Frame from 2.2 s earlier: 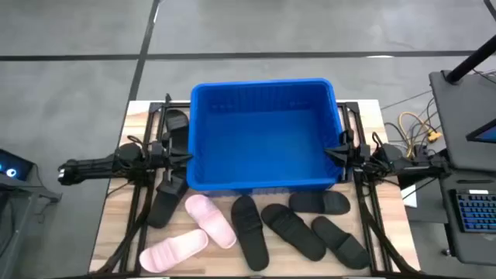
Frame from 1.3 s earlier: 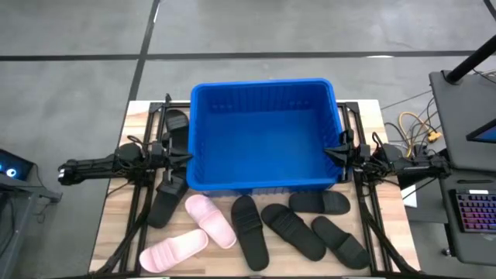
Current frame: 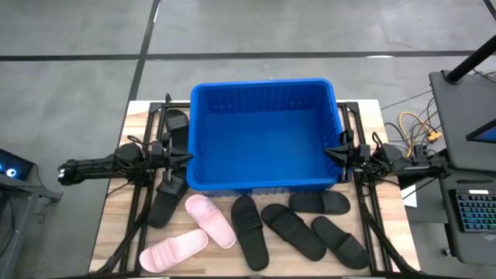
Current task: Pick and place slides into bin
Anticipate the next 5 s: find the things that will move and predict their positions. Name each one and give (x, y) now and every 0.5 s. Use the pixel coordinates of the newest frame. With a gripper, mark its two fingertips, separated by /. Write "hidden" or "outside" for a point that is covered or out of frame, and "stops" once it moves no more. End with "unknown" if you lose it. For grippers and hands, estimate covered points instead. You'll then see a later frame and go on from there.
robot's left gripper: (195, 158)/(195, 158) (195, 158)/(195, 158) (195, 158)/(195, 158) (165, 129)/(165, 129) (154, 124)/(154, 124) (150, 118)/(150, 120) (163, 98)/(165, 109) (188, 93)/(194, 104) (175, 95)/(182, 105) (170, 103)/(176, 112) (172, 125)/(177, 133)
robot's right gripper: (323, 150)/(323, 150) (323, 150)/(323, 150) (325, 149)/(325, 149) (350, 137)/(350, 137) (347, 127)/(347, 127) (347, 126)/(347, 126) (347, 126)/(347, 126) (347, 126)/(347, 126) (345, 127)/(345, 127) stops

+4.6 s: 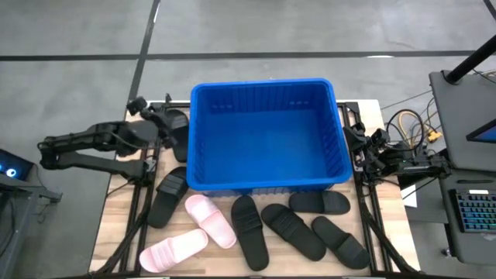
black slide: (179, 136) (179, 136) (179, 136) (179, 136) (179, 136) (179, 135) (177, 133) (175, 129) (172, 123) (168, 112) (171, 97)
robot's left gripper: (170, 108)/(176, 117) (172, 128)/(177, 136) (167, 129)/(170, 137) (170, 117)/(173, 125) (173, 122)/(175, 130) (174, 123)/(175, 129) (174, 122)/(174, 123) (171, 120)/(171, 120) (167, 111)/(167, 111) (162, 98)/(162, 98) (161, 83)/(161, 83)

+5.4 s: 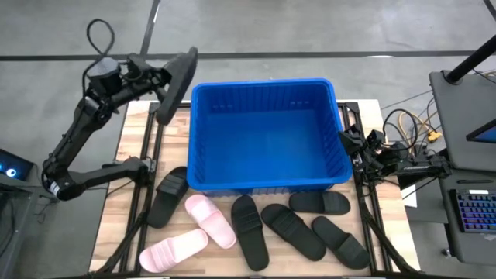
black slide: (177, 85) (184, 82) (196, 93) (208, 104) (219, 111) (229, 116) (239, 119) (247, 118) (253, 119) (253, 119) (245, 105)
robot's left gripper: (174, 69)/(174, 69) (188, 64)/(188, 65) (205, 85)/(205, 85) (220, 91)/(220, 91) (232, 99)/(232, 99) (243, 107)/(243, 107) (252, 110)/(252, 110) (257, 106)/(257, 106) (258, 105)/(258, 105) (256, 104)/(256, 104) (253, 88)/(253, 88)

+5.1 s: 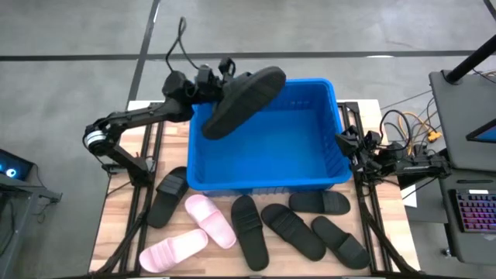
black slide: (243, 102) (242, 101) (245, 107) (249, 113) (243, 119) (235, 122) (230, 126) (226, 129) (219, 134) stops
robot's left gripper: (249, 84)/(249, 84) (248, 83)/(248, 83) (258, 86)/(258, 86) (252, 97)/(252, 97) (243, 101)/(243, 101) (232, 102)/(232, 102) (228, 107)/(228, 107) (222, 114)/(222, 114) (217, 118)/(217, 118) (215, 119)/(215, 119) (213, 117)/(213, 117)

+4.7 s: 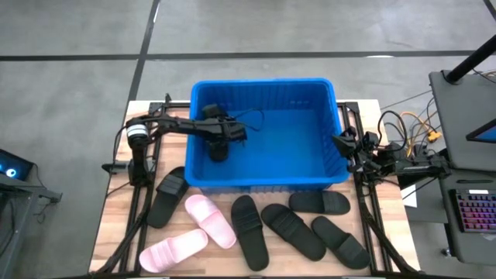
robot's left gripper: (213, 117)/(213, 117) (213, 117)/(213, 118) (214, 119)/(217, 127) (214, 118)/(217, 132) (215, 121)/(218, 136) (218, 124)/(220, 141) (210, 138)/(208, 157) (190, 150)/(188, 169) (170, 164)/(170, 181) (160, 175)/(161, 191) (165, 179)/(166, 196)

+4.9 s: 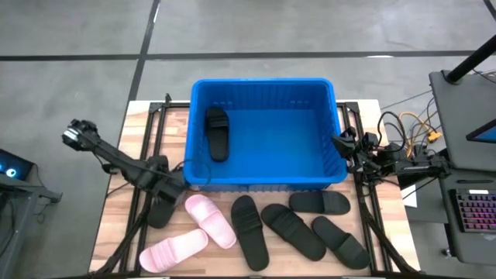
black slide: (168, 197) (168, 197) (168, 197) (168, 197) (163, 205) (160, 215) (163, 224) (171, 229) (180, 226) (188, 209) (195, 189)
robot's left gripper: (166, 177)/(168, 194) (168, 183)/(169, 199) (170, 182)/(171, 198) (172, 185)/(172, 191) (163, 195)/(163, 195) (166, 204)/(166, 204) (171, 211)/(171, 211) (184, 221)/(184, 221) (196, 215)/(196, 215) (197, 191)/(197, 191) (194, 167)/(194, 167)

